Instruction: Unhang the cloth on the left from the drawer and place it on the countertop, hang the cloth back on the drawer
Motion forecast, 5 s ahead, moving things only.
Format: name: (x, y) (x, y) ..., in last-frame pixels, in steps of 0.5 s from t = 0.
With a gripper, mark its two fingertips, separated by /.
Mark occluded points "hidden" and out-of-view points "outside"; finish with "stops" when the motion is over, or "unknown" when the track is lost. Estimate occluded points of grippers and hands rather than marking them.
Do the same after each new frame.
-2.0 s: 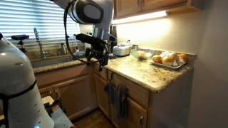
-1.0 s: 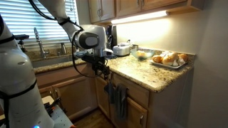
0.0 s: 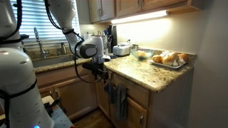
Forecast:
blue cloth: (110, 92) (110, 92) (110, 92) (110, 92) (110, 92) (110, 92) (110, 92) (110, 92) (110, 92) (108, 91) (103, 92)
gripper: (105, 83)/(97, 80) (105, 84)/(98, 81) (108, 88)/(100, 85) (109, 87)/(102, 85) (112, 89)/(105, 87) (115, 88)/(108, 85) (116, 87)/(110, 86) (112, 87)/(111, 86) (110, 86)/(109, 86) (109, 85)/(109, 85) (105, 86)/(104, 85)

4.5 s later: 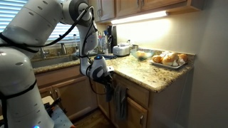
blue cloth: (109, 91) (104, 92) (103, 90) (101, 86) (105, 80) (111, 71) (114, 70) (117, 70) (119, 70) stops
gripper: (109, 85)/(109, 85) (105, 86)/(105, 85) (105, 83)/(104, 83) (102, 77)/(102, 77) (106, 70)/(106, 70) (114, 61)/(114, 61) (122, 57)/(121, 57) (126, 63)/(123, 63) (128, 60)/(121, 61) (126, 59)/(119, 61) (119, 61)/(111, 61)

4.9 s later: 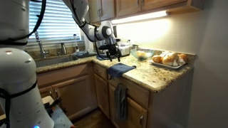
blue cloth: (120, 70) (120, 70) (120, 70) (120, 70) (120, 70) (120, 70) (120, 70) (119, 69) (119, 69) (117, 65) (112, 62)
gripper: (119, 61)/(112, 61) (119, 62)/(111, 61) (119, 62)/(111, 61) (123, 63)/(116, 62) (129, 65)/(122, 65) (131, 70)/(124, 68) (130, 69)/(125, 68) (129, 69)/(127, 68) (127, 66)/(126, 66) (123, 59)/(122, 58) (115, 55)/(114, 55)

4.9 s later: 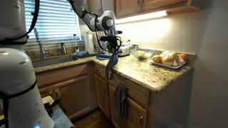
blue cloth: (113, 62) (112, 62) (106, 61) (99, 63) (92, 69) (90, 76) (93, 80) (95, 82) (93, 86) (94, 90) (98, 92)
gripper: (116, 55)/(115, 55) (114, 56)/(113, 56) (111, 53)/(110, 53) (102, 52)/(101, 52) (96, 60)/(95, 60) (96, 67)/(94, 66) (99, 70)/(97, 70) (99, 70)/(98, 70) (97, 75)/(95, 75) (97, 78)/(96, 78) (100, 82)/(99, 82)

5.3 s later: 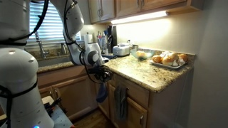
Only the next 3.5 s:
blue cloth: (102, 93) (103, 93) (104, 95) (104, 96) (107, 95) (110, 92) stops
gripper: (104, 82)/(103, 82) (105, 82)/(104, 82) (106, 84)/(105, 84) (106, 87)/(105, 87) (107, 87)/(105, 87) (108, 86)/(103, 86) (104, 82)/(95, 82) (101, 79)/(92, 78)

